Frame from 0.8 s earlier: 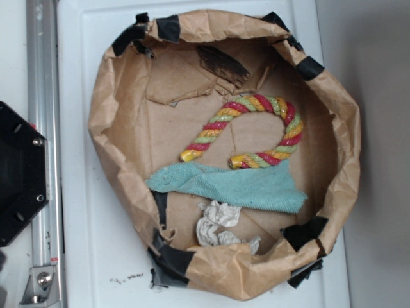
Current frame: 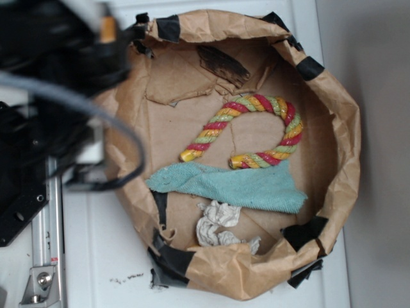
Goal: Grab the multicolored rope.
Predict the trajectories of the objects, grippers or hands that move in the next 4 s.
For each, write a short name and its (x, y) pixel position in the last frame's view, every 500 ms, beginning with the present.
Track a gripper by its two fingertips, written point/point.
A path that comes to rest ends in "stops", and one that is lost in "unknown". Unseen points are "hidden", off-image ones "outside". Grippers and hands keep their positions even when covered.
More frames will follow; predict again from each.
multicolored rope: (249, 130) (249, 130) (249, 130) (249, 130) (250, 131) (252, 131) (249, 130) (226, 139) (205, 142)
teal cloth: (231, 187) (231, 187) (231, 187) (231, 187) (231, 187) (232, 187) (231, 188) (227, 194) (227, 196)
black robot gripper: (80, 61)/(80, 106) (171, 70)/(165, 111) (229, 80)/(219, 119) (238, 92)/(225, 132) (274, 96)/(255, 128) (291, 100)/(275, 123) (289, 104)/(277, 120) (263, 103)/(252, 119) (238, 94)/(227, 114)

